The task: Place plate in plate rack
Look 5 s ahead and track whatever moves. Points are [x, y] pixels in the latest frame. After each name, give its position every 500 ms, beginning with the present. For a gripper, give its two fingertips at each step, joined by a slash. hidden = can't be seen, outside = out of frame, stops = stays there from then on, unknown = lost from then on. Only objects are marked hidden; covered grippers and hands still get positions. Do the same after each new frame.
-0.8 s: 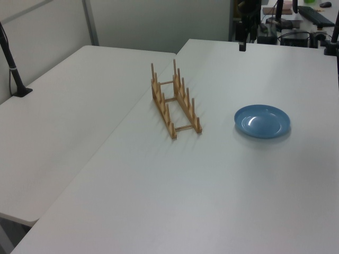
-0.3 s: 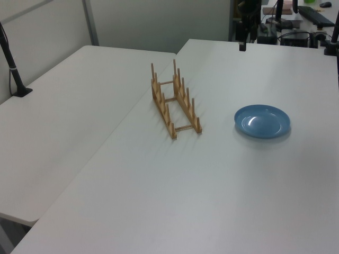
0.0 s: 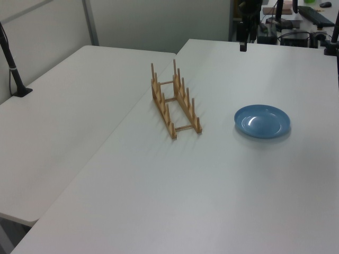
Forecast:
blue plate: [262, 122] [262, 122] [262, 122] [262, 122] [262, 121] [261, 119] [260, 118] [260, 119] [260, 119] [256, 112] [242, 82]
gripper: [252, 40]/[243, 51] [257, 50]/[261, 59] [255, 70]/[262, 80] [252, 97]/[258, 104] [252, 105]/[255, 109] [251, 100]/[252, 101] [252, 99]/[252, 99] [251, 95]/[255, 102] [252, 102]/[254, 106] [251, 98]/[251, 98] [241, 65]/[241, 66]

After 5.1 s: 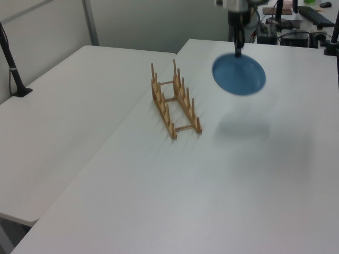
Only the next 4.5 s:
blue plate: [239, 74] [206, 46] [185, 40] [174, 46] [170, 48] [167, 49] [164, 56] [169, 71] stops
gripper: [238, 56]/[238, 56] [215, 22]/[215, 23] [200, 18]/[200, 19] [190, 29]/[189, 29] [186, 29]/[186, 30] [185, 28]/[184, 29] [181, 37]/[180, 38] [183, 44]/[181, 47] [187, 40]/[178, 51] [194, 36]/[180, 47]

